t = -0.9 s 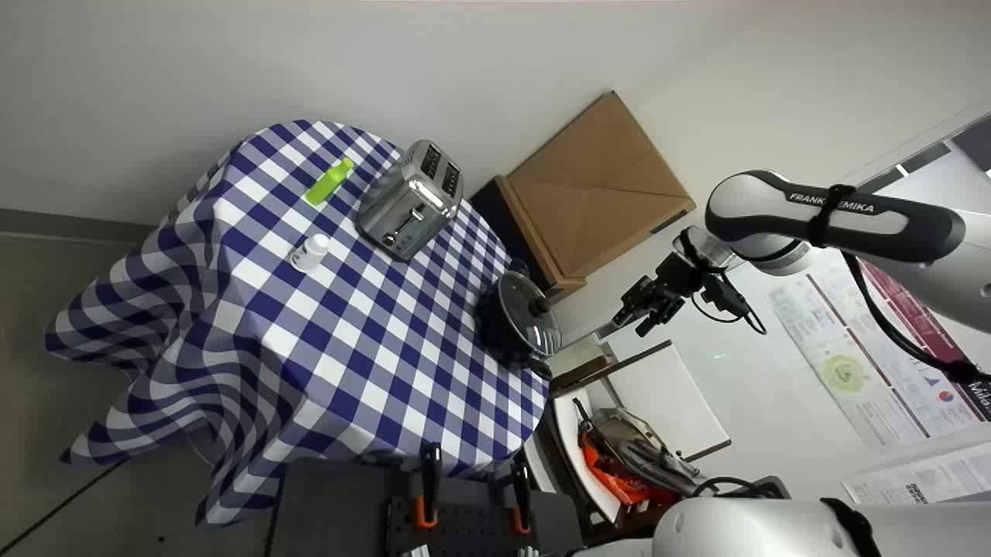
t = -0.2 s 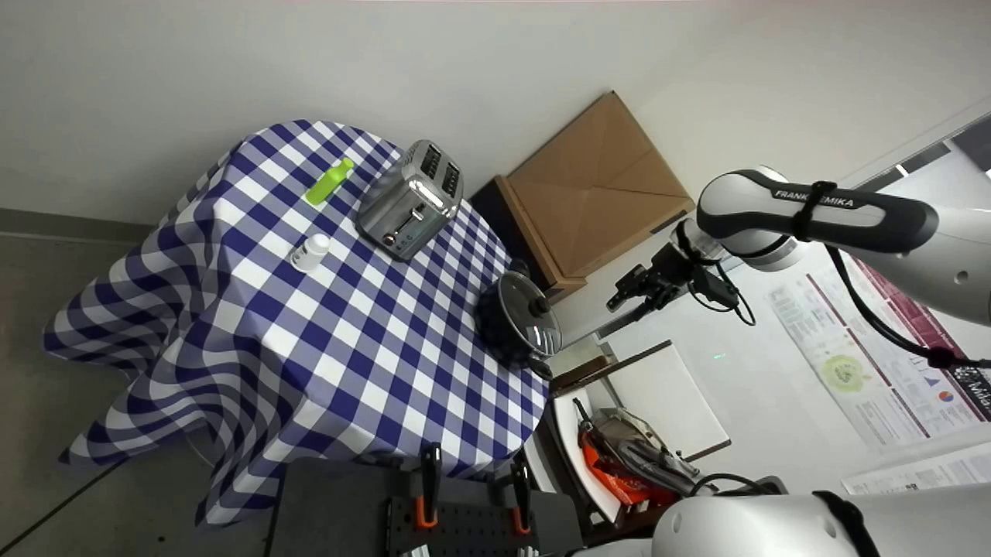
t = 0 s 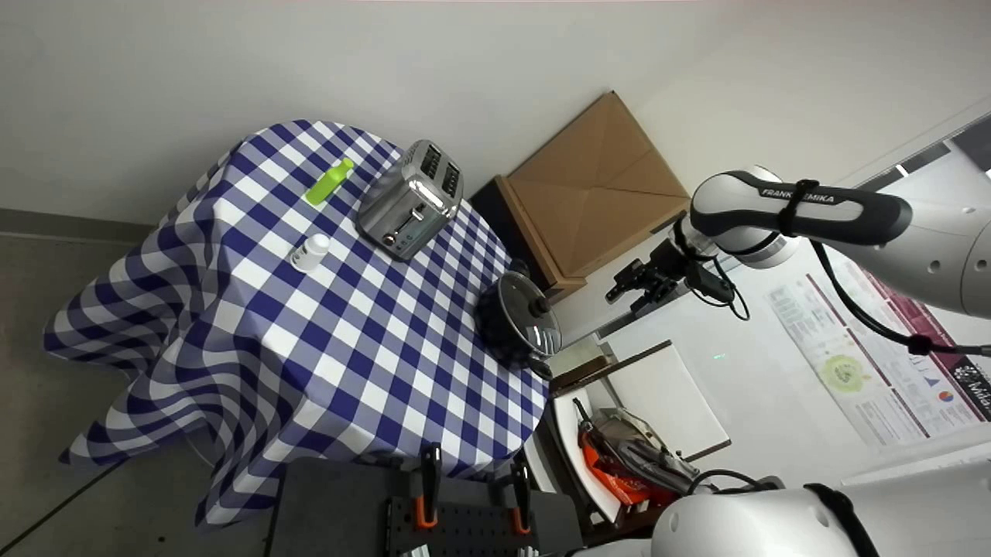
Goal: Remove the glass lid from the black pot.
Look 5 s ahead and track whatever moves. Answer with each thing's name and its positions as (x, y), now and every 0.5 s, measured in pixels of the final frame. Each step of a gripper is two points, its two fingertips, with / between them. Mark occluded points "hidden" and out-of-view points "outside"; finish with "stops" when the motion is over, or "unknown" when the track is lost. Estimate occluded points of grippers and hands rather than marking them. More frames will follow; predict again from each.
gripper: (633, 311)/(609, 303) (625, 304)/(601, 295) (605, 300)/(585, 294) (585, 297)/(567, 292) (565, 303)/(548, 299) (557, 308)/(540, 305) (548, 310)/(539, 309) (549, 310)/(540, 309) (566, 300)/(557, 299) (553, 290)/(545, 292) (542, 289)/(535, 294)

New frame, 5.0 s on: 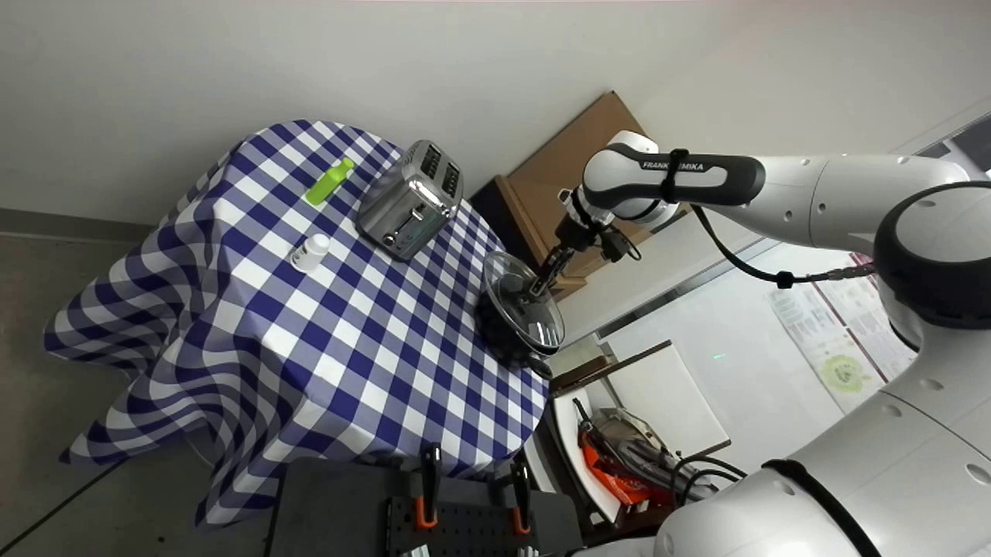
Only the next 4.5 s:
glass lid: (523, 300) (506, 317) (482, 322) (467, 323) (452, 325) (438, 327) stops
gripper: (542, 289)/(535, 294) (521, 302)/(516, 311) (497, 305)/(493, 316) (471, 308)/(465, 321) (459, 303)/(451, 315) (456, 314)/(448, 325) (461, 314)/(450, 330) (506, 311)/(491, 323) (565, 309)/(546, 307) (580, 300)/(555, 291)

